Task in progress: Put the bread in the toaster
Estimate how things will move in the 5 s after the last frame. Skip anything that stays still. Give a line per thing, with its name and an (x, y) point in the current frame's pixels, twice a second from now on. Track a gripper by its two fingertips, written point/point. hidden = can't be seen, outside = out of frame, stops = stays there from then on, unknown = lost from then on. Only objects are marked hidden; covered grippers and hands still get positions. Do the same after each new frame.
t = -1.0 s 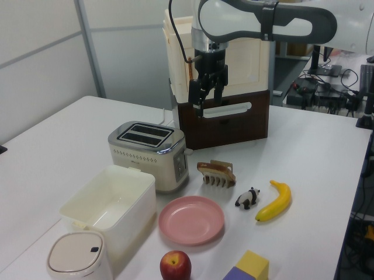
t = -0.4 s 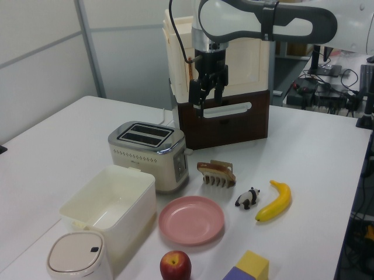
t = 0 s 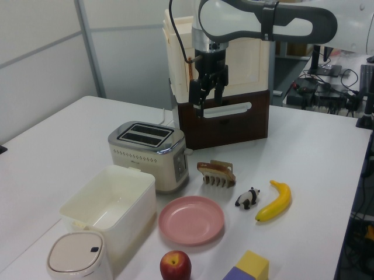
slice of bread: (217, 174) (217, 174) (217, 174) (217, 174) (217, 174) (217, 174) (217, 174) (217, 174) (217, 173) (216, 171) (211, 157)
gripper: (217, 103)/(200, 116) (219, 95)/(203, 107) (217, 100)/(198, 113) (220, 107)/(205, 123) (223, 129)/(208, 145) (227, 149)/(213, 167) (227, 151)/(215, 170) (225, 155)/(213, 175) (223, 158)/(214, 174) (219, 165)/(217, 168) (214, 155)/(212, 158)

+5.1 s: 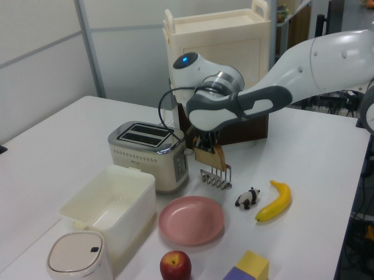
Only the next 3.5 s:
slice of bread: (210, 153) (199, 113) (178, 102) (155, 113) (149, 121) (149, 127) (145, 132) (140, 140)
gripper: (214, 149)/(212, 152) (206, 104)/(204, 107) (187, 99)/(184, 101) (162, 114)/(159, 116) (156, 118)/(154, 120) (159, 123)/(157, 125) (161, 124)/(156, 129) (168, 117)/(152, 133)

